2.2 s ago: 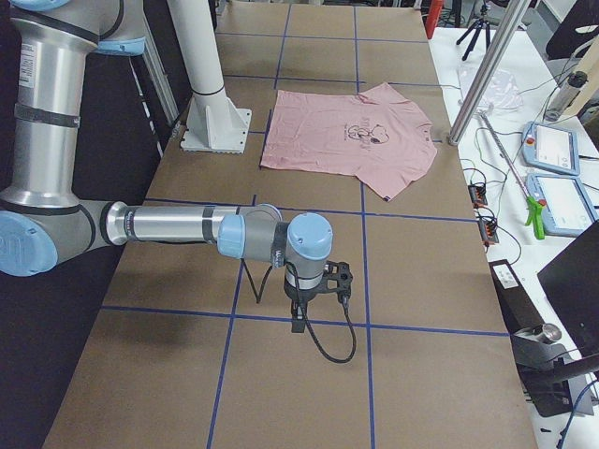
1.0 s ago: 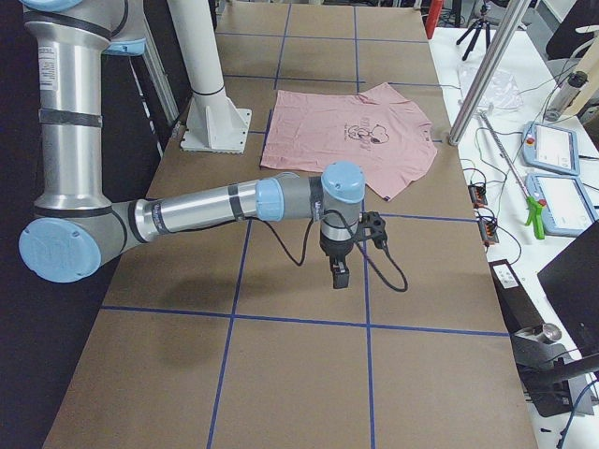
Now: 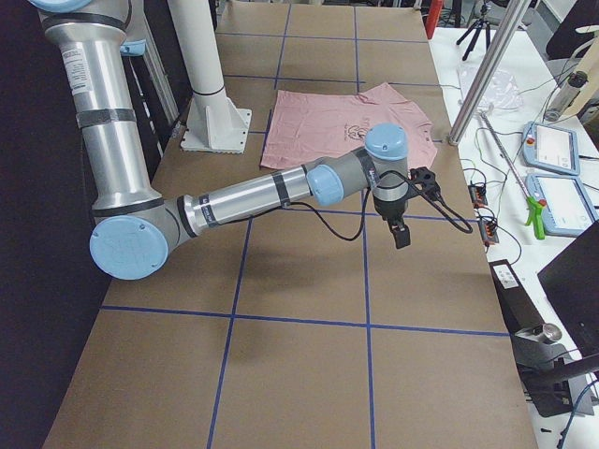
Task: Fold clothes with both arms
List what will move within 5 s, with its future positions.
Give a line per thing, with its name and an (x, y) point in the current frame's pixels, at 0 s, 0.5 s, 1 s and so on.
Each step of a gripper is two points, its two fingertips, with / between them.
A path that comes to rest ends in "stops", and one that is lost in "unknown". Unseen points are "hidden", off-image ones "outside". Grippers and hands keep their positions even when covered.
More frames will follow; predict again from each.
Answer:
robot's right gripper: (387, 220)/(400, 245) (398, 187)/(405, 211) (394, 176)/(396, 195) (393, 187)/(394, 199) (392, 188)/(392, 200) (389, 191)/(389, 202) (390, 193)/(389, 202) (390, 195)/(390, 195) (395, 167)/(395, 168) (394, 148)/(394, 148) (391, 147)/(391, 147)

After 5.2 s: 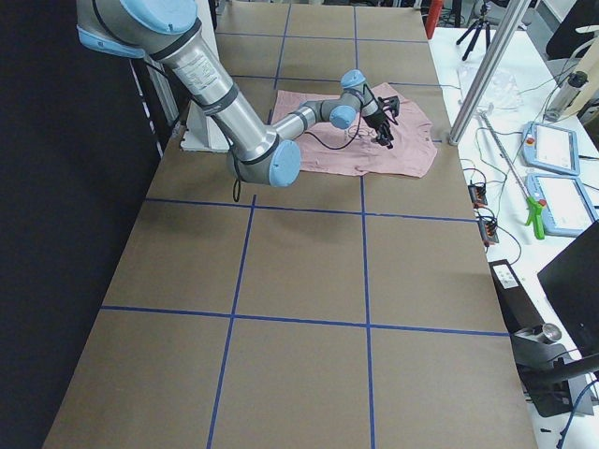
robot's left gripper: outside (386, 8)/(377, 16) (385, 37)/(381, 44) (390, 63)/(390, 69) (389, 76)/(389, 82) (387, 81)/(386, 87) (385, 84)/(385, 88) (386, 85)/(386, 86) (391, 84)/(391, 84) (389, 95)/(389, 95) (392, 102)/(392, 102)
robot's right gripper: (391, 142)/(391, 148) (401, 128)/(403, 145) (408, 155)/(416, 175) (406, 172)/(417, 194) stops

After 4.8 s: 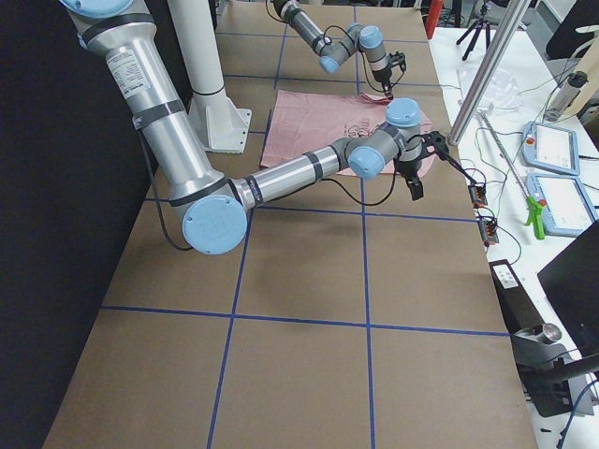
robot's left gripper: (391, 101)/(391, 101) (391, 99)/(392, 103) (375, 81)/(374, 90) (343, 75)/(339, 82) (307, 80)/(304, 87) (284, 89)/(283, 96) (282, 90)/(281, 96) (282, 92)/(281, 97) stops
robot's right gripper: (405, 177)/(416, 198) (404, 173)/(414, 195) (377, 147)/(381, 169) (318, 136)/(317, 156) (278, 143)/(275, 161) (272, 145)/(269, 163) (272, 145)/(269, 164) (272, 146)/(269, 164) (272, 146)/(269, 164) (271, 147)/(268, 165) (269, 152)/(265, 168)

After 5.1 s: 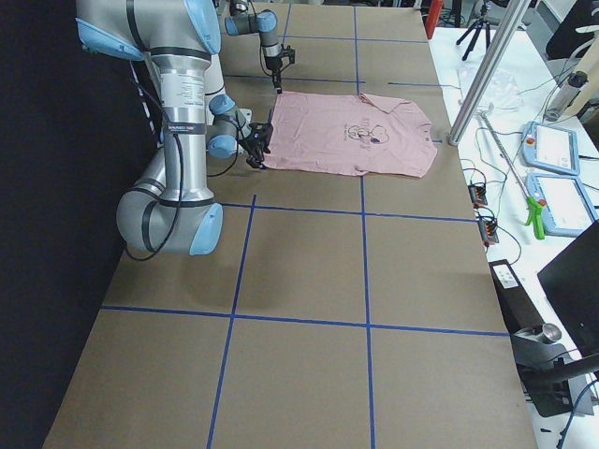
pink t-shirt: (349, 135) (349, 135) (349, 135) (348, 134) (343, 132) (339, 130) (323, 128) (328, 132) (339, 137) (344, 137) (350, 137)
robot's left gripper: (280, 95)/(280, 96) (280, 96)/(280, 96) (280, 96)/(280, 96) (280, 96)/(280, 97) (279, 97)/(279, 97) (273, 83)/(273, 83) (265, 45)/(265, 45) (294, 60)/(294, 60) (335, 68)/(335, 68) (356, 74)/(356, 74) (373, 86)/(373, 86)
robot's right gripper: (269, 153)/(265, 169) (269, 159)/(265, 170) (269, 160)/(266, 169) (268, 161)/(265, 167) (268, 163)/(267, 163) (261, 141)/(261, 141) (249, 119)/(249, 119) (279, 116)/(278, 117) (334, 133)/(334, 133) (364, 147)/(364, 148) (384, 165)/(383, 165)

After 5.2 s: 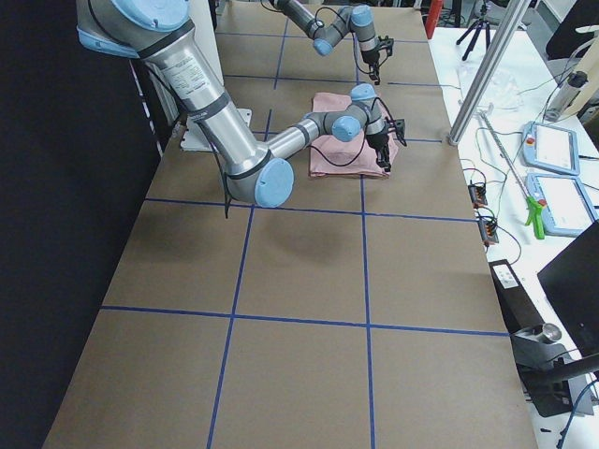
pink t-shirt: (352, 137) (352, 137) (352, 137) (352, 137) (352, 137) (352, 137) (354, 134) (363, 122) (369, 116) (375, 114) (380, 113)
robot's left gripper: (377, 85)/(377, 86) (379, 74)/(376, 85) (348, 74)/(344, 83) (318, 90)/(317, 96) (315, 94)/(314, 100) (315, 97)/(314, 101) (317, 97)/(317, 97) (345, 80)/(345, 80) (389, 77)/(389, 78) (407, 76)/(406, 80) (408, 55)/(402, 67)
robot's right gripper: (388, 169)/(388, 171) (388, 160)/(388, 173) (381, 154)/(382, 170) (378, 152)/(380, 168) (378, 151)/(379, 167) (378, 152)/(379, 168) (377, 153)/(379, 169) (375, 155)/(377, 171) (375, 155)/(377, 170) (375, 153)/(377, 168) (377, 133)/(375, 148)

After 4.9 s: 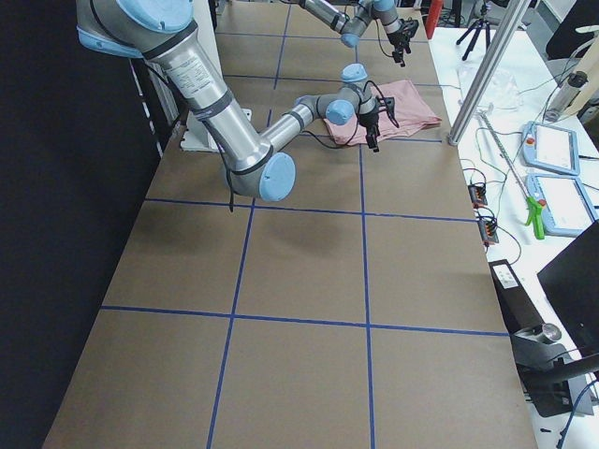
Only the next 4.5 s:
pink t-shirt: (380, 113) (380, 113) (380, 113) (380, 113) (380, 113) (379, 114) (371, 124) (360, 133) (350, 138) (350, 138)
robot's left gripper: (408, 57)/(403, 68) (407, 53)/(401, 65) (407, 53)/(401, 65) (407, 53)/(401, 65) (407, 53)/(401, 66) (407, 54)/(401, 66) (407, 55)/(401, 67) (406, 57)/(400, 69) (400, 63)/(395, 74) (361, 73)/(358, 81)
robot's right gripper: (377, 137)/(376, 152) (373, 126)/(371, 136) (368, 131)/(367, 140) (366, 136)/(365, 143) (365, 139)/(365, 143) (365, 139)/(365, 139) (355, 145)/(355, 145) (319, 154)/(319, 154) (306, 153)/(306, 160) (304, 140)/(304, 160)

